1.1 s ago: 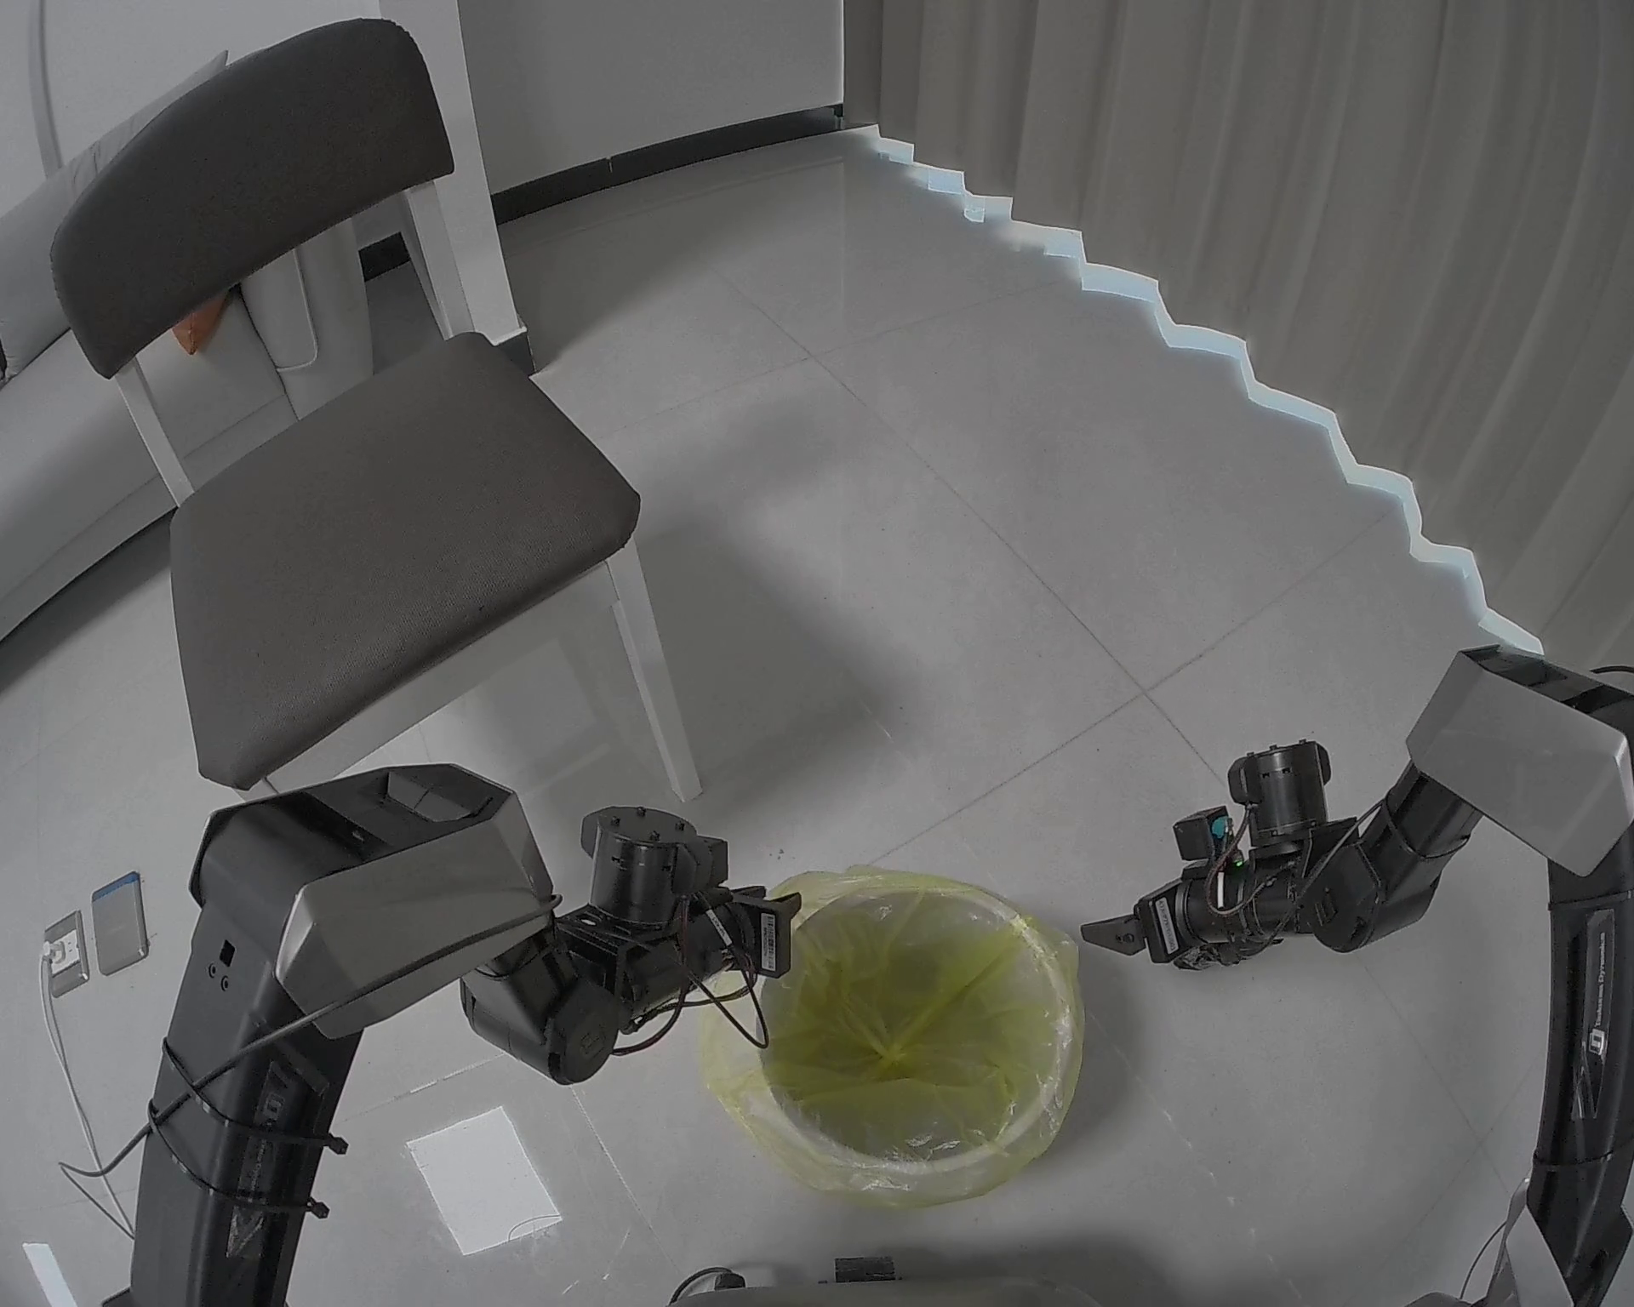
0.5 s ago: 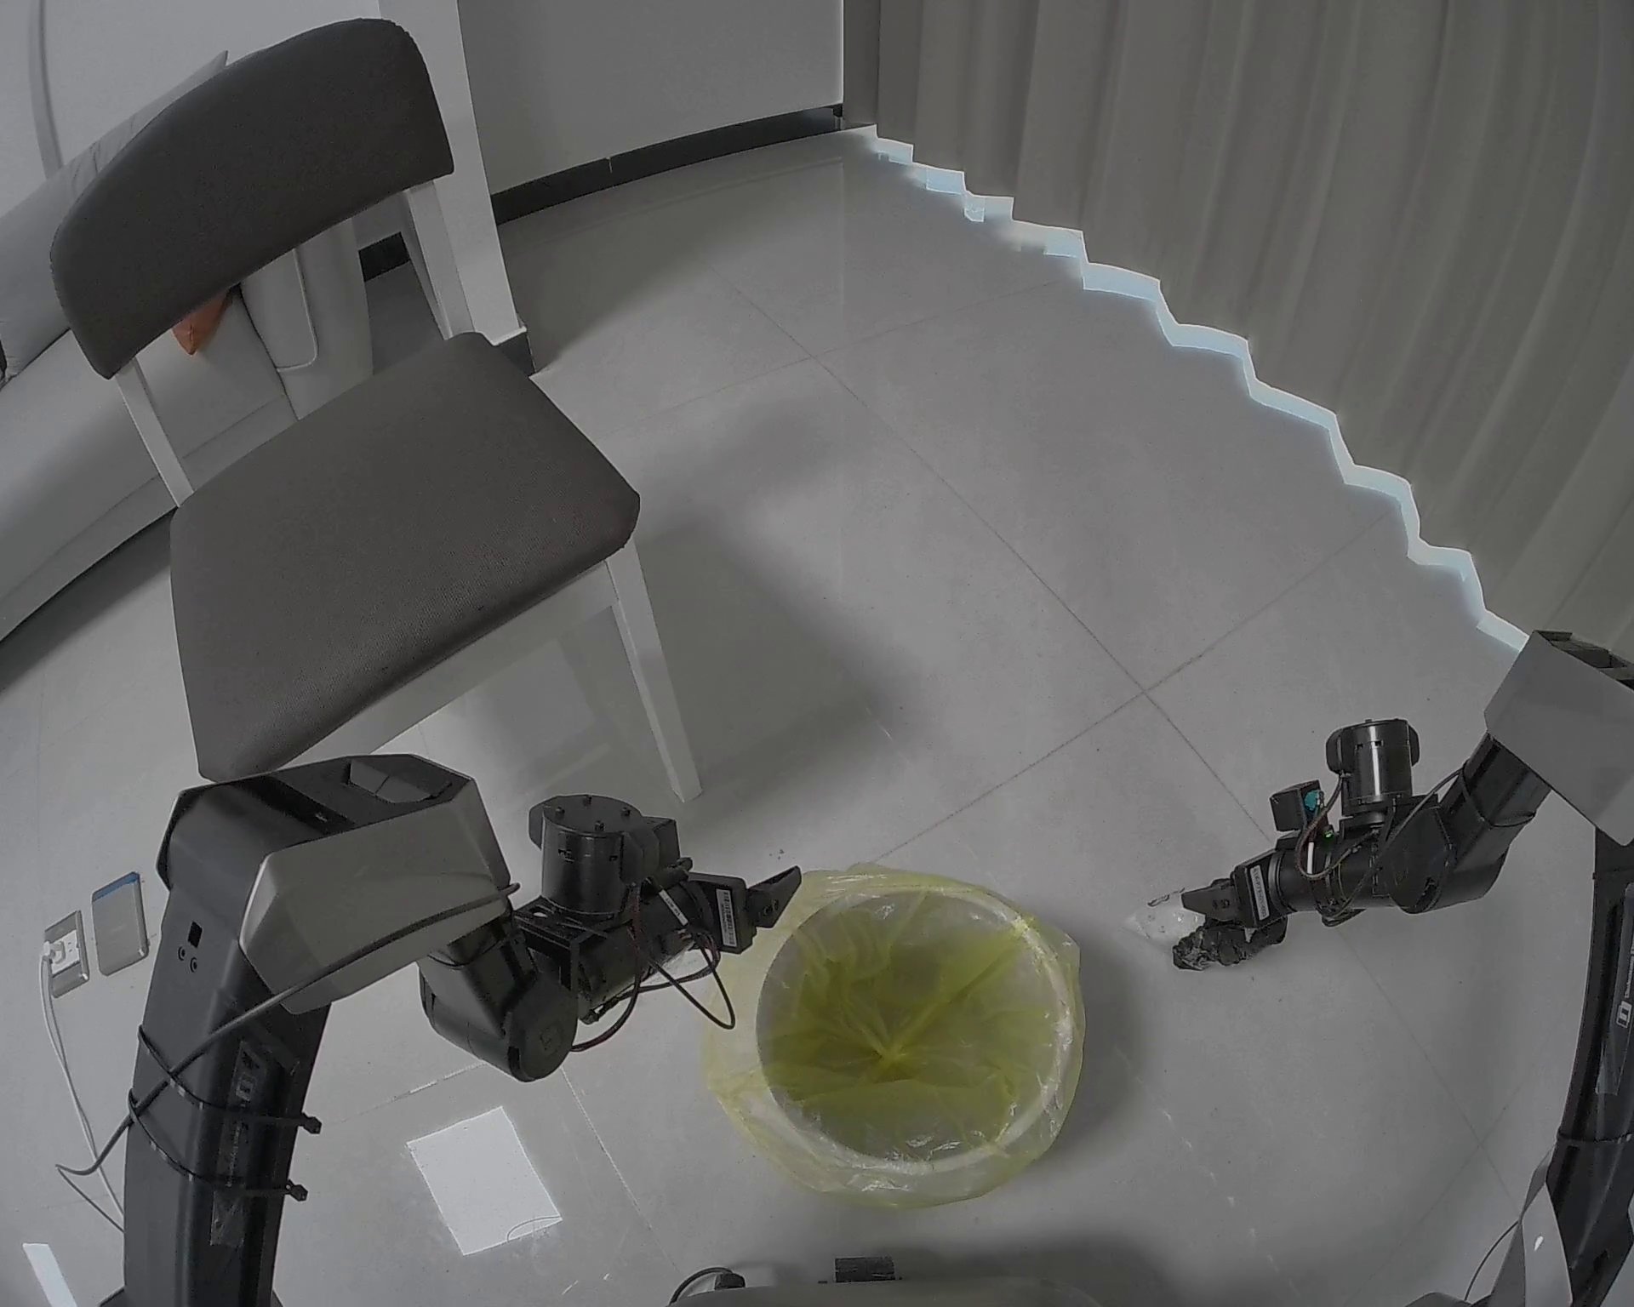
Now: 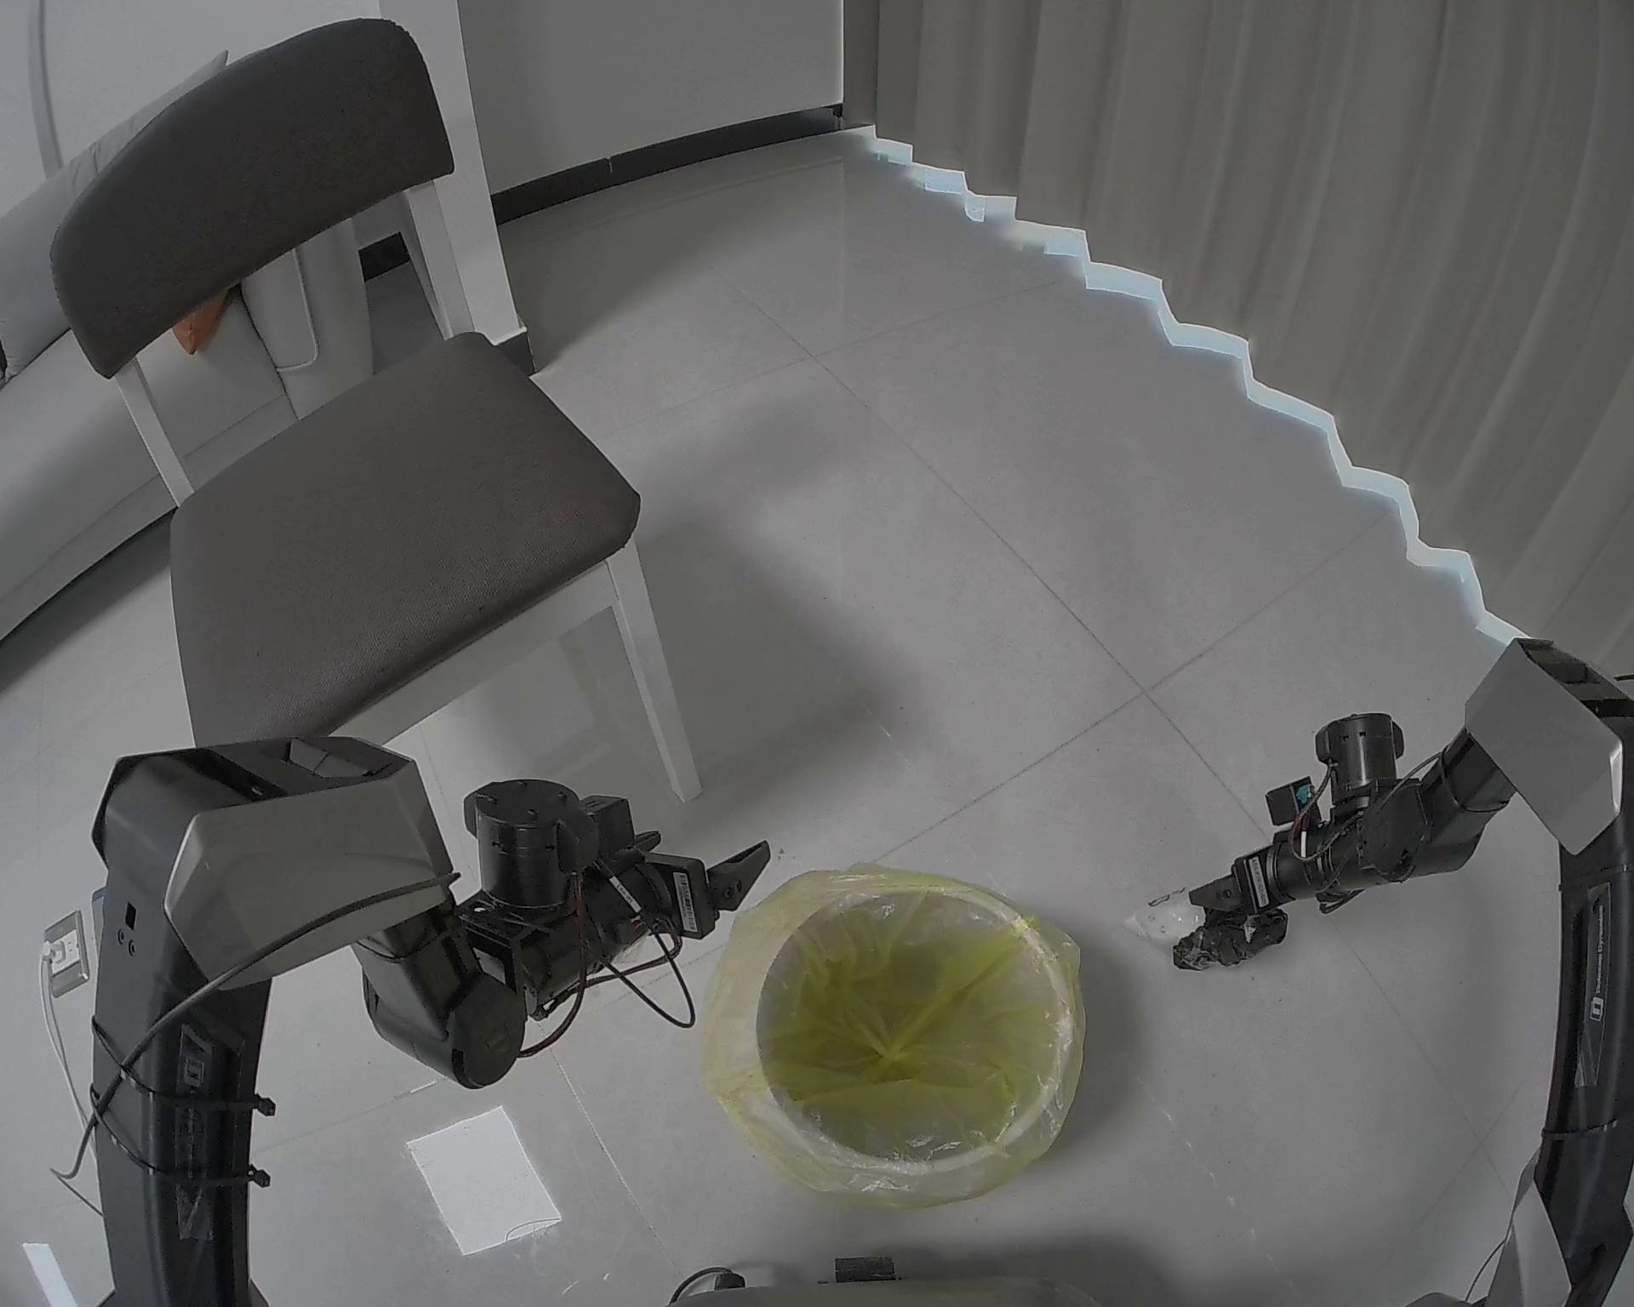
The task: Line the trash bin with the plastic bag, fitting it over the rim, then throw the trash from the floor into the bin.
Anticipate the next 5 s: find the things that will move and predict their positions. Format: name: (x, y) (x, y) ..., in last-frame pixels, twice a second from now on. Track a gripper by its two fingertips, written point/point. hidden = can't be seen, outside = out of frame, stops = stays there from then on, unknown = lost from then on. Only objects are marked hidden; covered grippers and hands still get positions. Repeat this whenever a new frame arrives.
crumpled black and white plastic wrapper: (1213, 927) (1213, 927) (1213, 927) (1202, 896) (1202, 896) (1202, 909) (1195, 799) (1042, 868) (920, 933) (924, 975) (901, 988)
yellow plastic bag: (896, 1034) (896, 1034) (896, 1032) (894, 990) stops
white round trash bin: (906, 1031) (906, 1031) (906, 1029) (906, 993) stops
robot's left gripper: (664, 845)/(768, 861) (660, 843)/(764, 865) (669, 871)/(770, 900) (661, 865)/(763, 893) (661, 871)/(762, 898) (653, 874)/(754, 899) (628, 871)/(731, 891) (561, 863)/(668, 871) (523, 855)/(629, 859) stops
robot's right gripper: (1199, 896)/(1272, 867) (1206, 875)/(1274, 846) (1197, 876)/(1263, 845) (1192, 890)/(1256, 858) (1200, 903)/(1247, 879) (1231, 888)/(1234, 886) (1224, 784)/(1228, 781) (1024, 796)/(1029, 791) (953, 915)/(957, 910) (956, 959)/(960, 954) (929, 968)/(933, 964)

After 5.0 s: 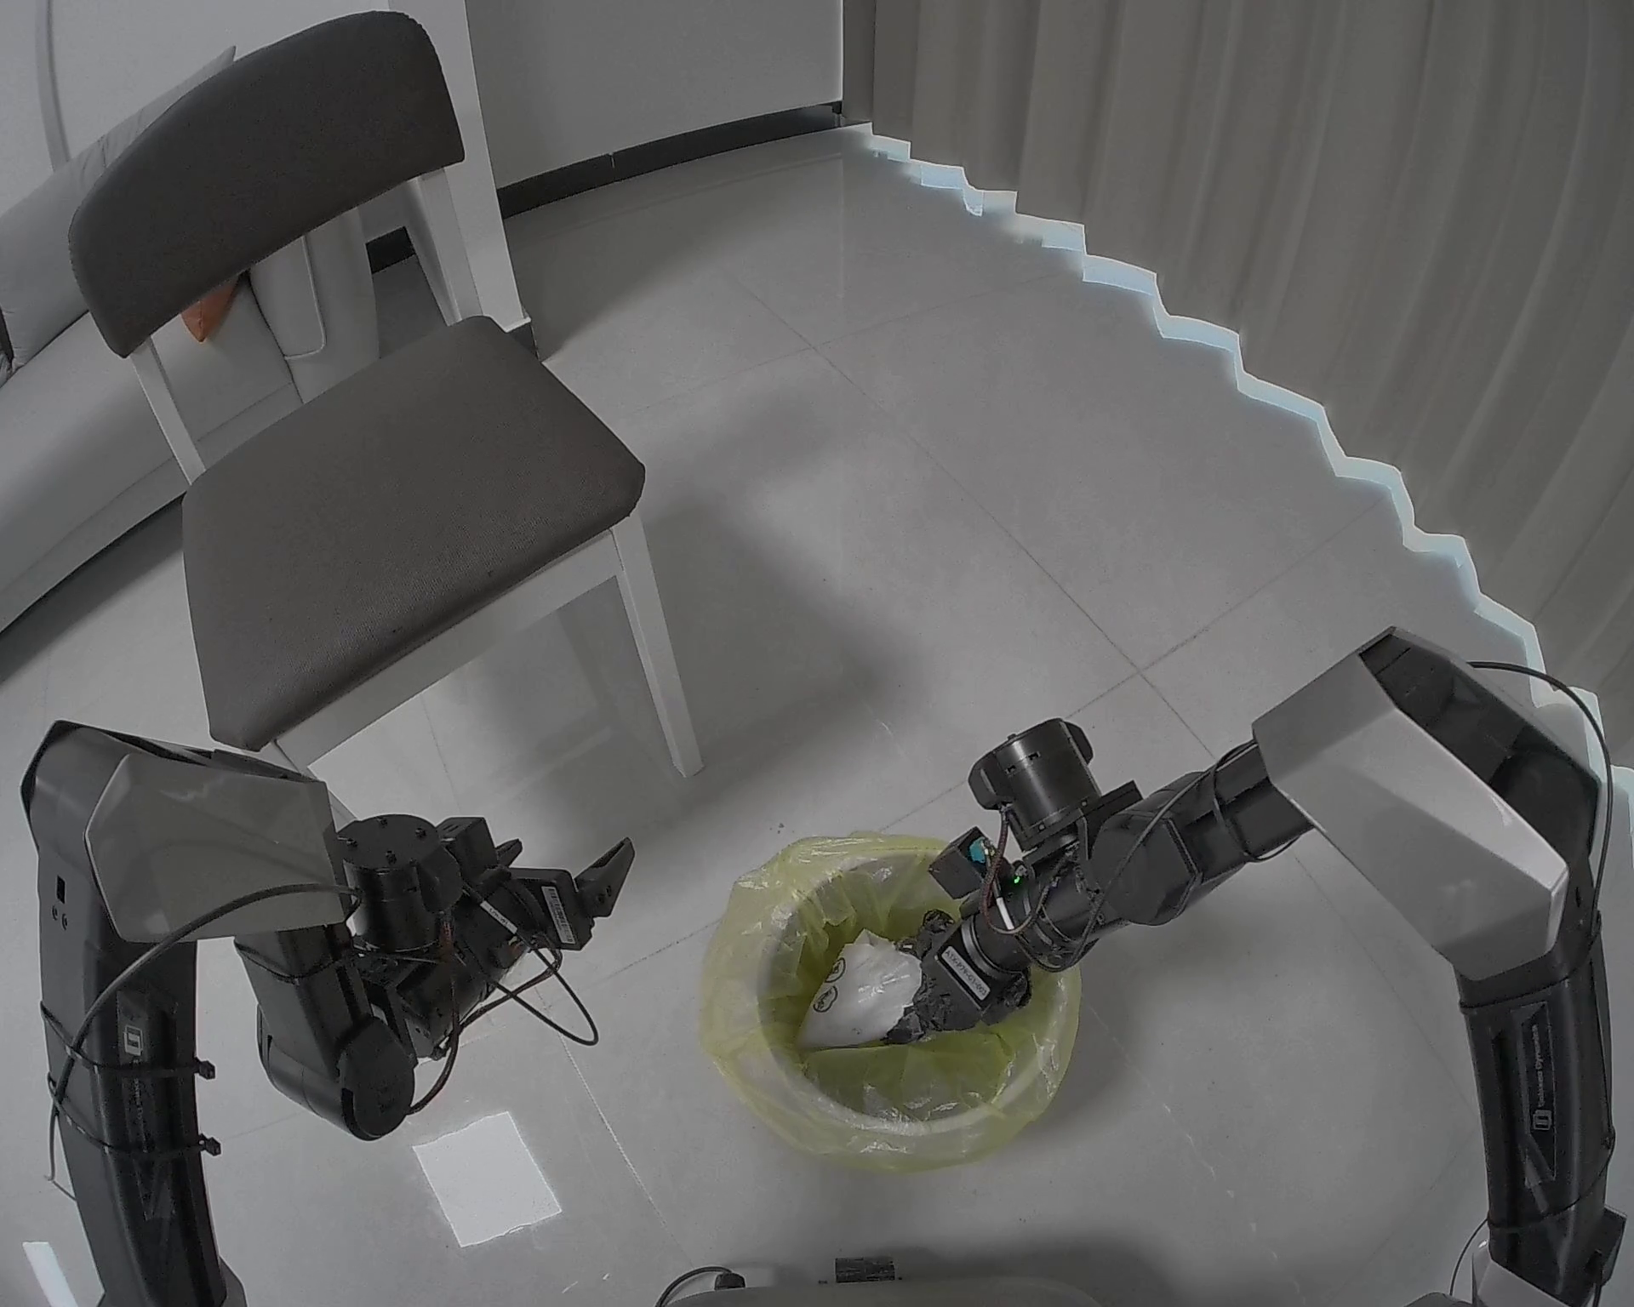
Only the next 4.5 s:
crumpled black and white plastic wrapper: (901, 988) (885, 1012) (890, 1022) (909, 1025) (924, 1026) stops
robot's left gripper: (524, 852)/(631, 856) (529, 846)/(636, 851) (531, 855)/(638, 860) (552, 866)/(660, 875) (570, 860)/(675, 887) (386, 708)/(493, 727) (201, 756)/(296, 787) (88, 981)/(173, 1080) (97, 1096)/(215, 1166) (87, 1096)/(207, 1160)
robot's right gripper: (929, 968)/(933, 964) (907, 999)/(910, 995) (877, 1039)/(947, 963) (894, 1005)/(969, 925) (1004, 845)/(1097, 771) (1316, 583)/(1422, 553) (1605, 697)/outside outside (1573, 1069)/outside (1551, 1085)/outside

